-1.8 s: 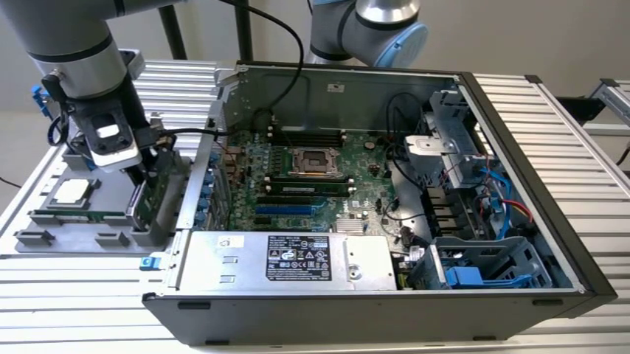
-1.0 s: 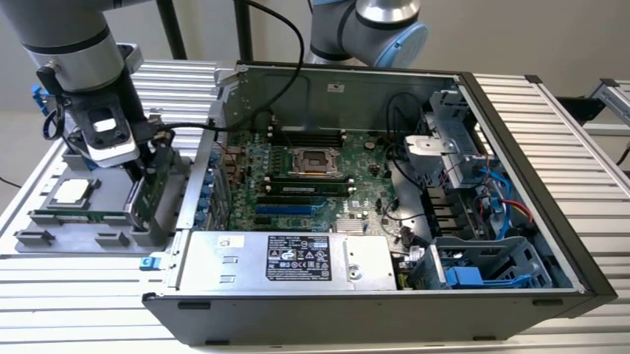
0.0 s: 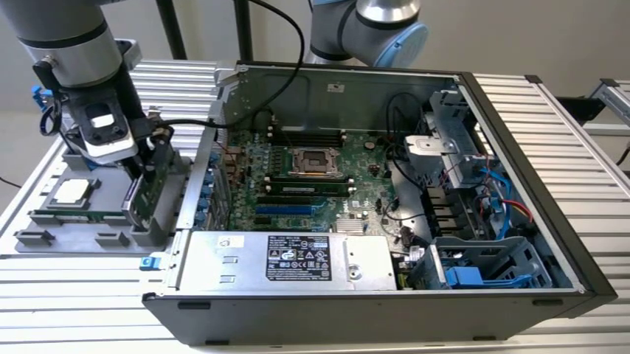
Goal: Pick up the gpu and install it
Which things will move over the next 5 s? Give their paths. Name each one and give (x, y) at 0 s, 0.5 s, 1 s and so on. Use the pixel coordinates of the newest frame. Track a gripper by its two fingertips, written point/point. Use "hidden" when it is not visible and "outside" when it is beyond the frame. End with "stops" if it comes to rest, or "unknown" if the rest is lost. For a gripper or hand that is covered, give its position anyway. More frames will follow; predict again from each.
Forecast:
green graphics card: (149, 185) (148, 185) (147, 184) (147, 182) (146, 181) (146, 181) (146, 180) (145, 177) (144, 175) stops
gripper: (144, 179)/(144, 179) (143, 178)/(143, 178) (143, 177)/(143, 177) (142, 176)/(142, 176) (142, 176)/(142, 176) (142, 175)/(142, 175) (141, 173)/(141, 173) (140, 171)/(140, 171) (139, 170)/(139, 170) stops

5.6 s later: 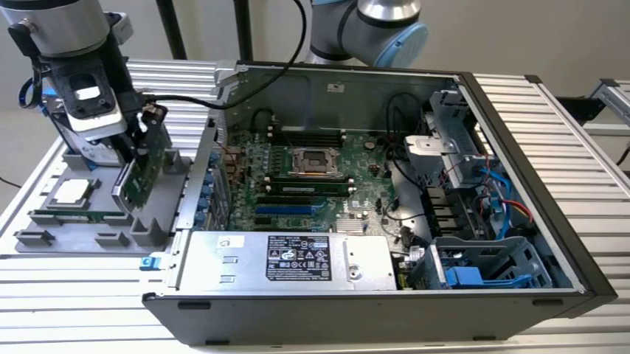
green graphics card: (141, 169) (140, 167) (139, 164) (138, 162) (137, 160) (135, 157) (134, 154) (133, 152) (132, 150) (131, 147) (130, 145)
gripper: (136, 164)/(136, 164) (135, 162)/(135, 162) (134, 160)/(134, 160) (133, 157)/(133, 157) (131, 154)/(131, 154) (130, 151)/(130, 151) (129, 149)/(129, 149) (127, 146)/(127, 146) (126, 144)/(126, 144) stops

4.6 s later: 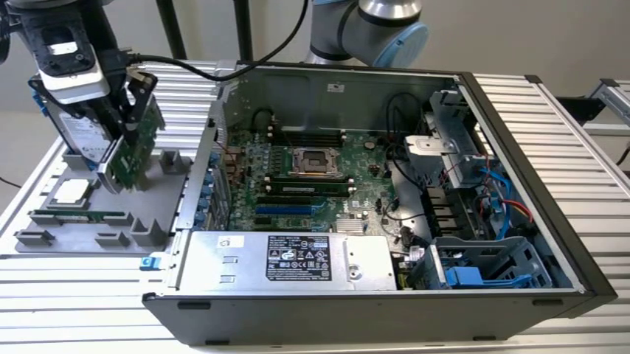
green graphics card: (131, 147) (130, 144) (128, 141) (127, 139) (127, 137) (126, 137) (126, 136) (125, 135) stops
gripper: (125, 141)/(125, 141) (124, 140)/(124, 140) (122, 137)/(122, 137) (121, 135)/(121, 135) (121, 133)/(121, 133) (120, 132)/(120, 132) (120, 131)/(120, 131) stops

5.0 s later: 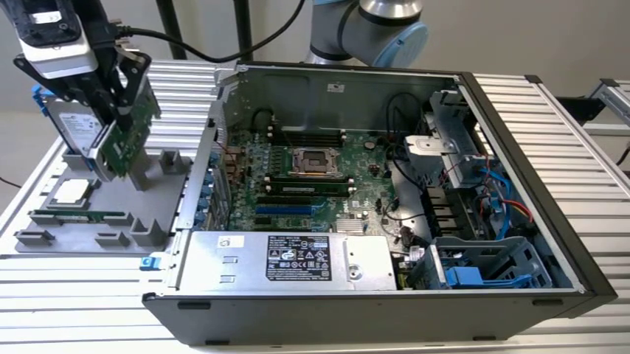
green graphics card: (124, 131) (123, 128) (121, 126) (121, 123) (120, 121) (119, 119) (119, 118) (118, 117) stops
gripper: (118, 127)/(118, 127) (117, 125)/(117, 125) (116, 123)/(116, 123) (115, 121)/(115, 121) (114, 119)/(114, 119) (113, 118)/(113, 118) (112, 115)/(112, 115) (111, 113)/(111, 113) stops

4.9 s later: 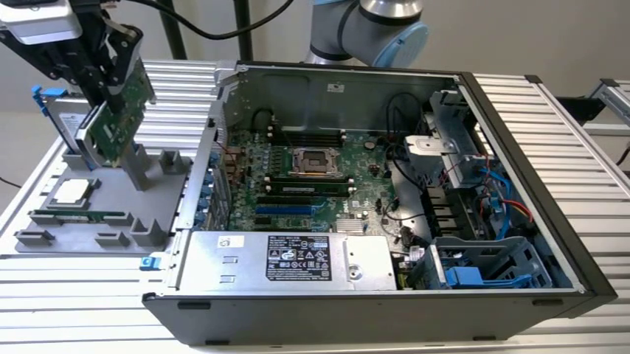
green graphics card: (116, 113) (116, 113) (114, 110) (113, 106) (112, 102) (110, 97) (109, 95) stops
gripper: (109, 109)/(109, 109) (108, 108)/(108, 108) (107, 105)/(107, 105) (107, 101)/(107, 101) (105, 96)/(105, 96) (103, 92)/(103, 92) (101, 88)/(101, 88) (99, 86)/(99, 86) stops

